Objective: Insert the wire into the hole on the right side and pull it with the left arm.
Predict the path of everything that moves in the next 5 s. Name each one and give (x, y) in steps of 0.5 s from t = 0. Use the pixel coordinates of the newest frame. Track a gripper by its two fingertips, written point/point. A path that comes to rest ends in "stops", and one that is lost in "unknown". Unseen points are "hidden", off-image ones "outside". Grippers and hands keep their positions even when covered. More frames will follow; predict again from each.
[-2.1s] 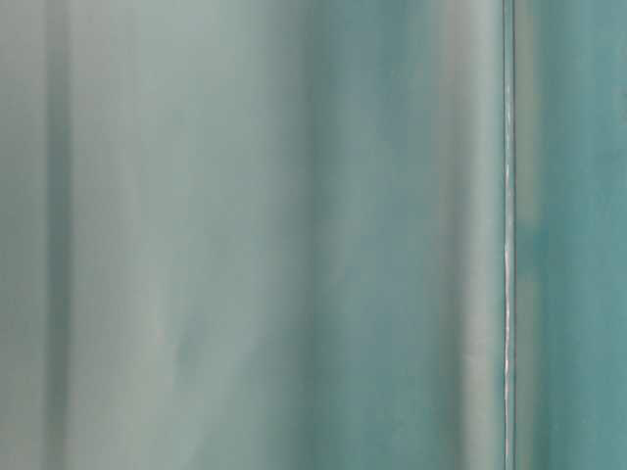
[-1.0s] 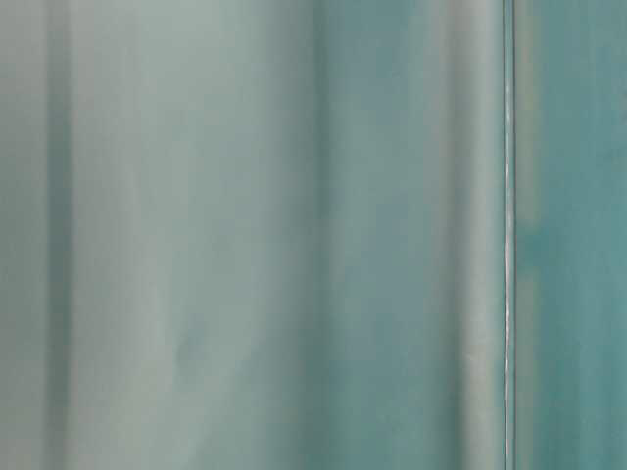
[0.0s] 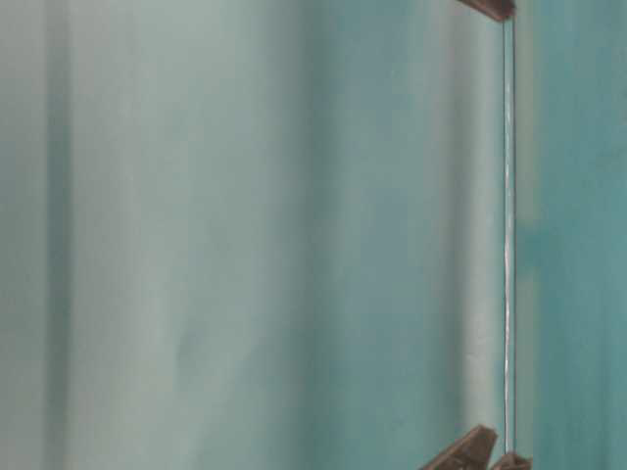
thin white wire: hidden hidden hidden hidden hidden hidden hidden hidden (506, 98) (487, 86) (507, 69)
left gripper: (489, 430)/(522, 456) (524, 410)/(565, 434) (525, 406)/(566, 430) (525, 406)/(566, 428) (525, 406)/(566, 428) (525, 406)/(566, 428) (525, 406)/(566, 428) (523, 405)/(564, 425) (512, 394)/(550, 414) (501, 384)/(536, 402) (522, 378)/(557, 404)
right gripper: (507, 16)/(549, 0) (572, 48)/(617, 14) (625, 82)/(625, 49) (625, 100)/(625, 70) (625, 105)/(625, 80) (625, 108)/(625, 91) (625, 107)/(625, 101) (625, 113)/(625, 109) (545, 106)/(552, 100) (481, 80)/(492, 73) outside

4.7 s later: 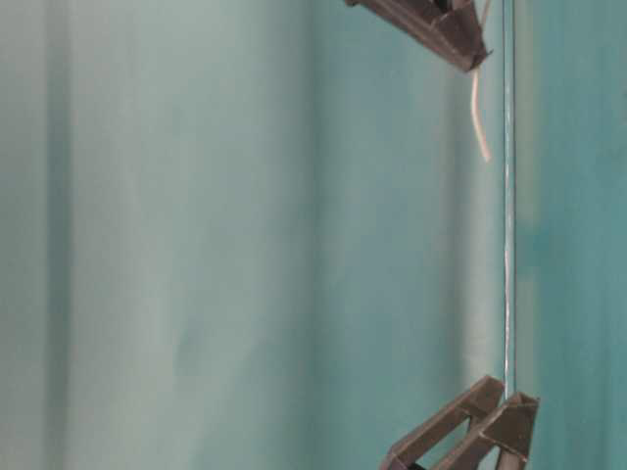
thin white wire: (476, 78) (525, 63) (574, 47) hidden hidden hidden hidden hidden hidden hidden hidden
left gripper: (498, 380)/(532, 398) (536, 377)/(572, 408) (575, 375)/(613, 418) (618, 378)/(625, 425) outside outside outside outside outside outside outside

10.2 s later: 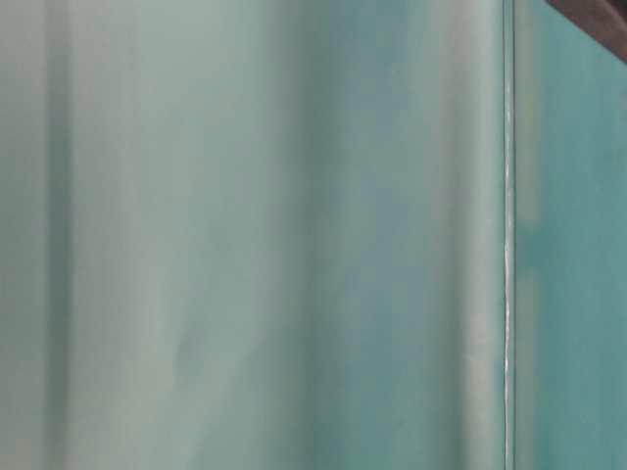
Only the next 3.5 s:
right gripper: outside outside outside (614, 108)/(625, 103) (590, 108)/(625, 103) (594, 110)/(625, 105) (595, 111)/(625, 106) (581, 111)/(625, 109)

